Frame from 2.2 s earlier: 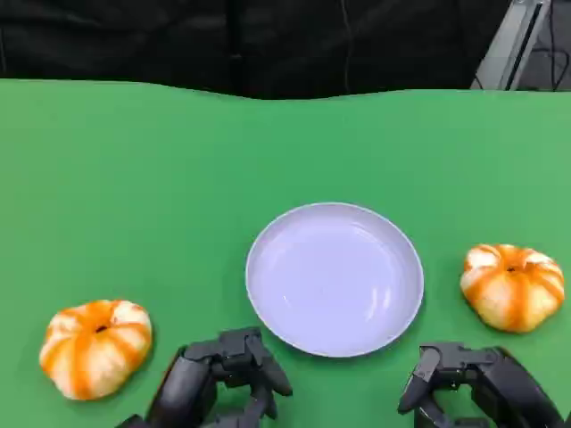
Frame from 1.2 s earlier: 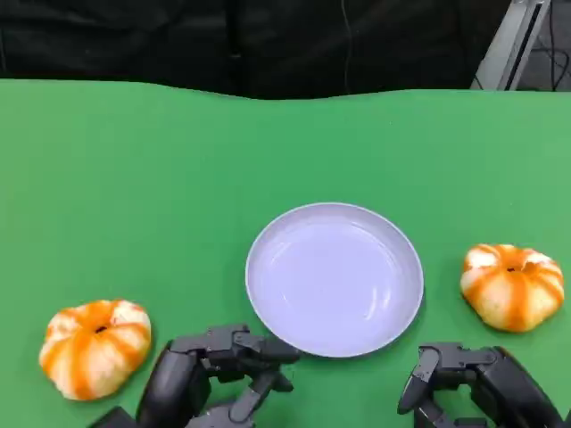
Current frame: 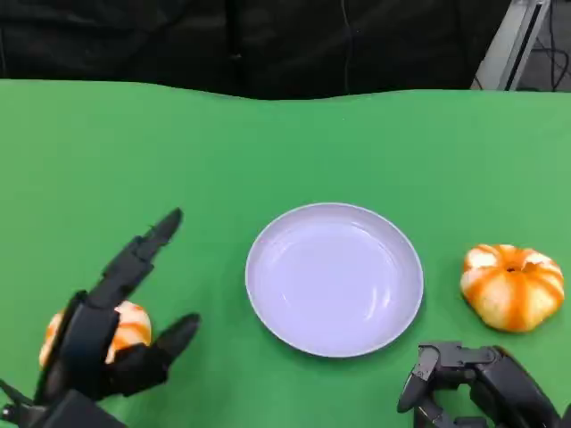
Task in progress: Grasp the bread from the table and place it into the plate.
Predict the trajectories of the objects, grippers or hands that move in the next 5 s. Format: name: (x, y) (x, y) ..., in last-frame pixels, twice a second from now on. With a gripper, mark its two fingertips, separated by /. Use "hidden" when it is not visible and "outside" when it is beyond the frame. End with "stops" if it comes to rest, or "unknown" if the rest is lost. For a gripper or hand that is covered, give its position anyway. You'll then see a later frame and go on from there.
orange-striped round bread: (95, 349) (95, 349) (95, 349) (95, 347) (93, 345) (95, 343) (94, 343) (93, 345) (93, 347) (117, 335) (141, 323)
left gripper: (197, 317)/(179, 210) (166, 327)/(146, 233) (139, 341)/(118, 258) (132, 364)/(116, 287) (128, 374)/(120, 298) (128, 371)/(124, 295) (125, 373)/(125, 297) (125, 375)/(122, 300) (125, 379)/(117, 316) (147, 373)/(140, 310) (170, 368)/(163, 304)

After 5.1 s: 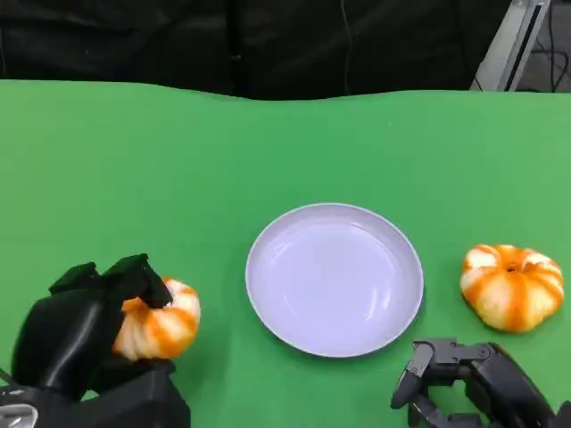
orange-striped round bread: (145, 320) (182, 298) (218, 276) (243, 268) (266, 261) (294, 266) (326, 270) (332, 268) (330, 267) (341, 301) (344, 309)
left gripper: (174, 366)/(168, 302) (207, 346)/(202, 282) (241, 326)/(236, 261) (265, 317)/(260, 254) (286, 308)/(282, 246) (312, 312)/(311, 251) (335, 312)/(343, 256) (339, 305)/(350, 253) (343, 310)/(357, 239) (342, 285)/(354, 217) (327, 254)/(336, 188)
right gripper: (413, 399)/(393, 407) (408, 399)/(387, 408) (402, 399)/(382, 409) (400, 400)/(379, 410) (400, 400)/(379, 409) (398, 403)/(377, 414) stops

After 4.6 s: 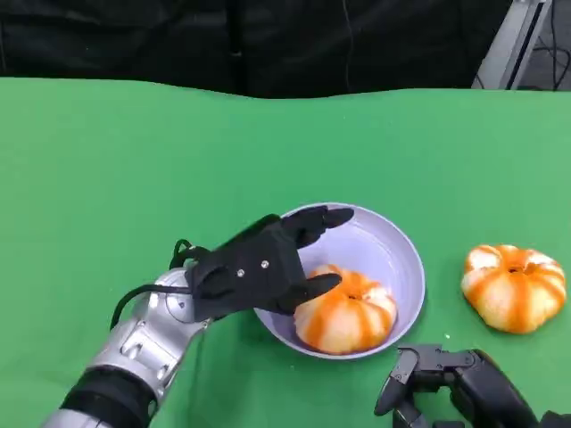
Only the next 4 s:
left gripper: (341, 278)/(353, 212) (324, 248)/(332, 182) (260, 267)/(275, 202) (201, 312)/(228, 244) (196, 340)/(215, 277) (231, 353)/(226, 281) (247, 356)/(267, 303) (254, 390)/(290, 394) (251, 385)/(281, 392)

